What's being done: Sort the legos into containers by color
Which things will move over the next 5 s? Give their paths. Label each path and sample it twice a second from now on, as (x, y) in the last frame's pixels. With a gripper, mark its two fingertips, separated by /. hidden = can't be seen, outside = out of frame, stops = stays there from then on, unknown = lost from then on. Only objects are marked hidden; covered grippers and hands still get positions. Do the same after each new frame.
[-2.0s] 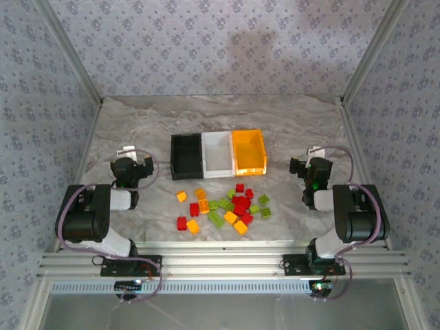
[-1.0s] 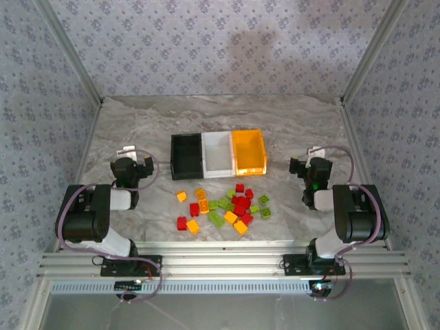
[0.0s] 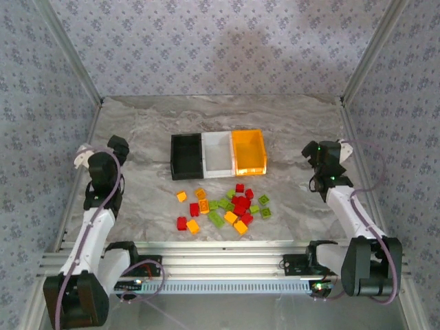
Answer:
green lego brick: (263, 200) (263, 200) (263, 200) hidden hidden hidden hidden (241, 153) hidden (244, 151) (244, 151)
robot's left gripper: (104, 159)/(115, 139) (138, 175)/(152, 159) (147, 192)/(162, 178) (148, 194)/(163, 180) (149, 196)/(164, 181) (149, 196)/(163, 181) (152, 200)/(166, 186) (160, 204)/(176, 194) (170, 197)/(186, 192) (173, 196)/(180, 194) (176, 166)/(183, 164)
robot's right gripper: (313, 147)/(332, 164) (257, 176)/(279, 181) (254, 186)/(269, 188) (260, 196)/(275, 199) (261, 199)/(273, 202) (266, 192)/(271, 193) (250, 157)/(255, 158) (242, 145)/(257, 148) (249, 157)/(265, 160) (254, 160)/(271, 163) (258, 165)/(274, 169)

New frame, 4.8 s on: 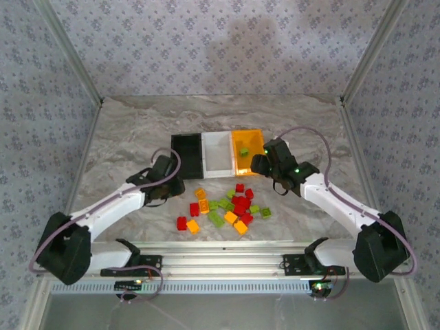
red lego brick: (249, 194) (249, 194) hidden (248, 194) hidden hidden hidden (211, 148) (211, 146) (211, 146) hidden
red lego brick: (181, 223) (181, 223) (181, 223) (181, 223) (181, 223) (181, 223) (181, 223) hidden (180, 224) (180, 216) (194, 181)
robot's left gripper: (173, 188)/(180, 186) (177, 150)/(184, 148) (176, 140)/(193, 134) (166, 184)/(187, 176) (158, 191)/(179, 182) (157, 193)/(178, 183) (159, 201)/(179, 192) (170, 218)/(187, 213) (174, 225)/(187, 222) (174, 222)/(181, 220) (192, 178)/(198, 177)
robot's right gripper: (257, 162)/(273, 166) (259, 174)/(276, 178) (254, 189)/(271, 192) (247, 189)/(261, 191) (247, 191)/(256, 192) (250, 181)/(255, 182) (216, 152)/(222, 152) (212, 147)/(226, 147) (219, 153)/(234, 153) (222, 154)/(236, 155) (235, 166)/(249, 167)

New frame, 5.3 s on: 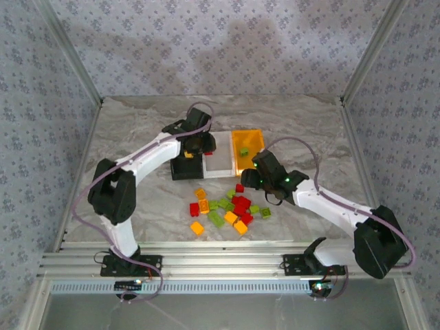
red lego brick: (208, 150) (213, 154) (219, 158) stops
green lego brick: (265, 213) (265, 213) (265, 213) hidden hidden hidden (249, 155) hidden hidden (251, 156) (251, 156)
robot's left gripper: (205, 147)/(211, 146) (209, 140)/(222, 138) (204, 152)/(227, 150) (178, 187)/(200, 182) (167, 195)/(189, 189) (165, 201)/(187, 195) (164, 205)/(186, 200) (189, 217)/(208, 222) (193, 224)/(207, 231) (195, 218)/(204, 222) (178, 163)/(189, 163)
robot's right gripper: (246, 177)/(260, 179) (254, 184)/(270, 187) (260, 200)/(277, 203) (261, 210)/(277, 212) (265, 213)/(274, 214) (248, 173)/(255, 174) (244, 148)/(255, 151) (242, 147)/(258, 151) (249, 153)/(266, 158) (254, 155)/(271, 160) (255, 163)/(272, 168)

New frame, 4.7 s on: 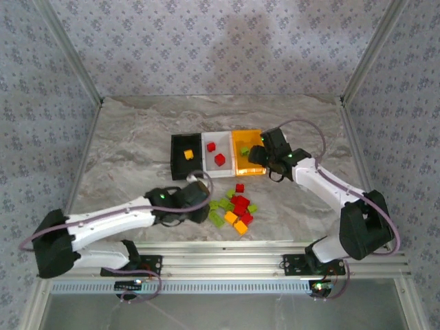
yellow lego brick: (241, 227) (241, 227) (241, 227) (241, 227) hidden hidden (209, 184) (187, 161) (179, 158) stops
robot's left gripper: (194, 206)/(204, 210) (179, 161)/(189, 160) (179, 151)/(196, 149) (178, 160)/(201, 158) (167, 184)/(190, 179) (165, 186)/(188, 181) (158, 189)/(181, 183) (152, 197)/(174, 191) (157, 200)/(179, 194) (185, 203)/(199, 203) (186, 207)/(196, 207)
robot's right gripper: (254, 155)/(271, 160) (256, 165)/(273, 170) (253, 183)/(270, 187) (238, 221)/(254, 217) (238, 233)/(252, 228) (237, 233)/(244, 230) (215, 199)/(222, 197) (185, 159)/(191, 157) (177, 148)/(192, 146) (205, 152)/(220, 151) (218, 154)/(233, 154)

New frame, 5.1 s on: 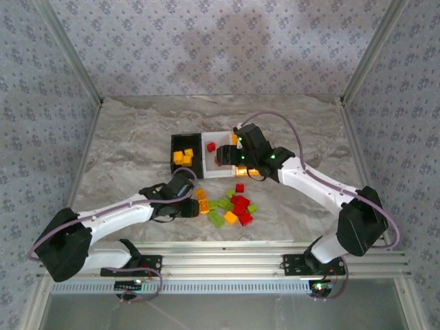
red lego brick: hidden (186, 209) hidden hidden (222, 163) hidden hidden (224, 164) stops
green lego brick: (252, 208) (252, 208) (252, 208) (252, 208) (252, 208) hidden hidden hidden hidden hidden (242, 163)
robot's left gripper: (185, 209)/(195, 209) (172, 211)/(183, 210) (174, 209)/(188, 209) (186, 193)/(193, 193) (216, 154)/(223, 154) (215, 149)/(234, 148) (200, 174)/(223, 175) (183, 185)/(206, 184) (173, 191)/(196, 190) (168, 197)/(192, 195) (175, 201)/(194, 200)
robot's right gripper: (220, 154)/(236, 154) (225, 152)/(241, 153) (229, 154)/(245, 155) (237, 157)/(253, 159) (249, 177)/(264, 180) (249, 199)/(265, 201) (248, 207)/(263, 209) (258, 205)/(271, 208) (259, 202)/(267, 204) (246, 153)/(253, 155) (239, 143)/(254, 147)

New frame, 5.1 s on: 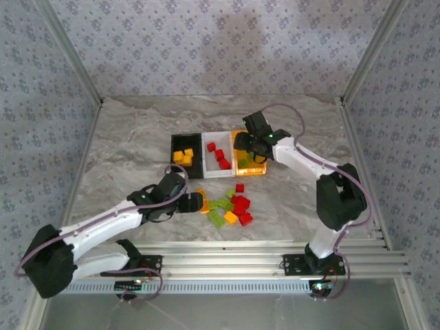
yellow lego brick: (203, 206) (203, 206) hidden hidden (184, 154) (193, 162) stops
red lego brick: (243, 203) (243, 203) (243, 203) (243, 203) (243, 203) hidden hidden hidden hidden (214, 160) (215, 160)
robot's left gripper: (181, 202)/(199, 201) (197, 204)/(210, 204) (194, 207)/(201, 206) (178, 162)/(185, 160) (183, 148)/(196, 145) (190, 144)/(212, 141) (172, 181)/(194, 177) (169, 185)/(192, 181) (164, 200)/(185, 195) (166, 204)/(188, 200) (191, 196)/(209, 196)
robot's right gripper: (240, 143)/(255, 147) (245, 150)/(261, 154) (247, 151)/(263, 155) (249, 161)/(264, 165) (244, 183)/(260, 185) (237, 200)/(254, 200) (237, 201)/(253, 202) (242, 196)/(254, 198) (212, 159)/(225, 159) (206, 150)/(222, 152) (220, 151)/(237, 154)

